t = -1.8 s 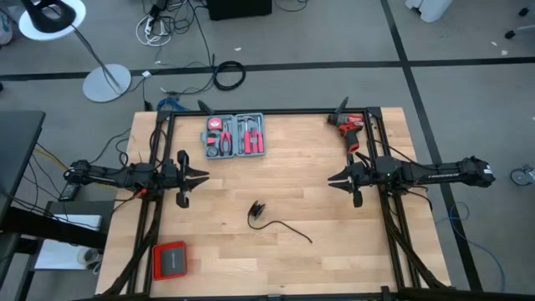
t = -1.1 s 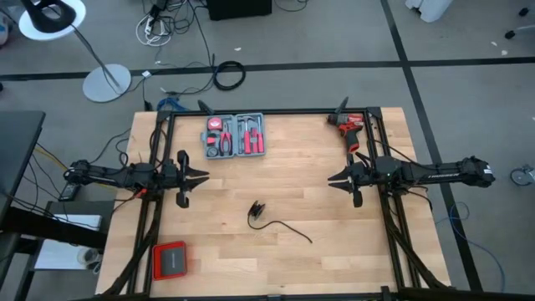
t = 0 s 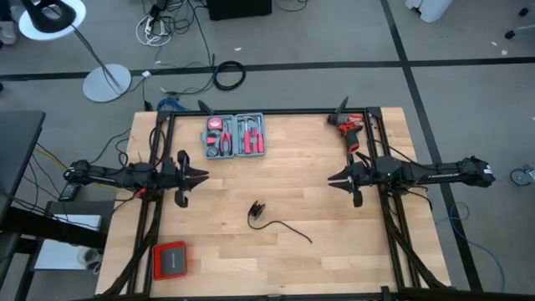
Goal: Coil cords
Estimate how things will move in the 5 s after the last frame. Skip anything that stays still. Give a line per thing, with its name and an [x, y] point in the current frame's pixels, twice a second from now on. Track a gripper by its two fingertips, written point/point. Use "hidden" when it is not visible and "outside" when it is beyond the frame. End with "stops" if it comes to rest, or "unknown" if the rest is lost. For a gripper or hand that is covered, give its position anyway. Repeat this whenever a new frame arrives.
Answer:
robot's left gripper: [209, 174]/[209, 178] [208, 173]/[208, 177] [209, 174]/[208, 177] [222, 170]/[222, 174] [232, 183]/[232, 187] [232, 198]/[232, 202] [238, 208]/[238, 212] [242, 212]/[242, 215] [242, 212]/[242, 216] [242, 212]/[242, 216] [246, 209]/[246, 213]
robot's right gripper: [328, 184]/[328, 179] [333, 173]/[332, 169] [338, 169]/[336, 165] [324, 166]/[323, 162] [295, 178]/[295, 173] [284, 197]/[283, 192] [277, 206]/[275, 200] [273, 203]/[271, 197] [273, 204]/[272, 197] [273, 204]/[272, 197] [280, 211]/[279, 204]

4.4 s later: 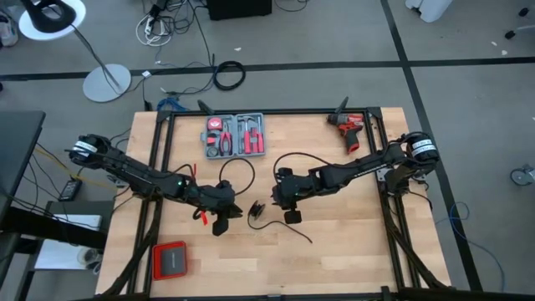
robot's left gripper: [242, 212]/[242, 216] [244, 209]/[244, 213] [251, 204]/[252, 208] [254, 205]/[255, 209] [254, 207]/[255, 210] [254, 205]/[255, 209] [255, 202]/[256, 206] [260, 202]/[261, 206] [264, 205]/[265, 208] stops
robot's right gripper: [273, 204]/[272, 197] [278, 209]/[277, 202] [279, 212]/[279, 205] [275, 214]/[274, 208] [272, 219]/[272, 213] [280, 216]/[280, 210] [272, 211]/[272, 205] [270, 215]/[270, 208] [271, 215]/[270, 209] [270, 215]/[270, 209] [274, 208]/[274, 202]

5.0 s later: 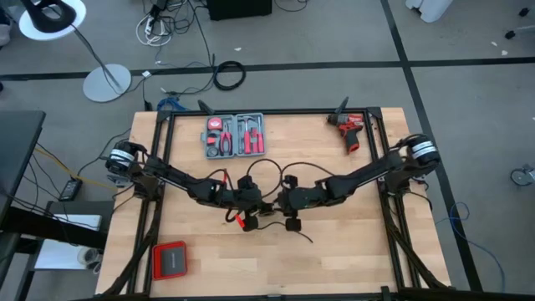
black cord with clip-on device: [273, 220] [273, 220] [273, 219] [275, 218] [280, 209] [282, 199] [282, 192] [281, 184] stops
robot's left gripper: [263, 206]/[263, 206] [264, 205]/[264, 205] [265, 204]/[265, 204] [270, 203]/[270, 203] [279, 193]/[279, 193] [279, 172]/[279, 172] [280, 166]/[280, 166] [279, 164]/[279, 164] [280, 162]/[280, 162] [278, 160]/[278, 160] [273, 163]/[273, 163]
robot's right gripper: [274, 208]/[274, 202] [286, 228]/[286, 221] [279, 230]/[280, 224] [275, 230]/[276, 223] [280, 217]/[282, 211] [285, 209]/[287, 203] [278, 200]/[281, 194] [281, 203]/[284, 196] [281, 202]/[283, 197] [282, 204]/[282, 204] [286, 196]/[286, 196]

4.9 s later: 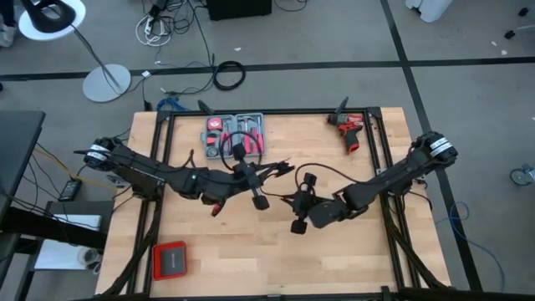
robot's left gripper: [276, 164]/[276, 164] [270, 166]/[270, 166] [274, 166]/[274, 166] [272, 155]/[272, 155] [259, 167]/[259, 167] [245, 185]/[245, 185] [266, 179]/[266, 179] [259, 153]/[259, 153] [245, 167]/[245, 167] [268, 193]/[268, 193] [262, 145]/[262, 145]
robot's right gripper: [282, 198]/[282, 198] [311, 181]/[311, 181] [319, 175]/[319, 175] [293, 199]/[293, 199] [312, 183]/[312, 183] [327, 166]/[327, 166] [319, 179]/[319, 178] [306, 202]/[307, 202] [326, 180]/[326, 180] [326, 165]/[326, 165] [302, 200]/[302, 200]

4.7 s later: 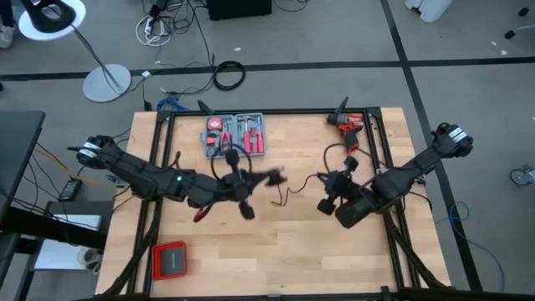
black cord with clip-on device: [284, 181] [279, 182] [275, 182] [271, 183] [273, 185] [275, 188] [280, 185] [286, 175] [288, 194] [286, 179] [282, 173]
robot's left gripper: [269, 172]/[269, 172] [254, 139]/[254, 139] [238, 131]/[238, 131] [237, 120]/[237, 120] [242, 112]/[242, 112] [242, 108]/[242, 108] [240, 116]/[240, 116] [235, 124]/[235, 124] [250, 162]/[250, 162] [239, 173]/[239, 173] [234, 156]/[234, 156]
robot's right gripper: [317, 176]/[317, 175] [304, 211]/[304, 211] [325, 214]/[325, 213] [328, 237]/[328, 237] [326, 258]/[325, 257] [339, 271]/[339, 271] [356, 252]/[356, 252] [365, 220]/[365, 219] [357, 188]/[357, 187] [366, 149]/[366, 149] [360, 157]/[360, 156]

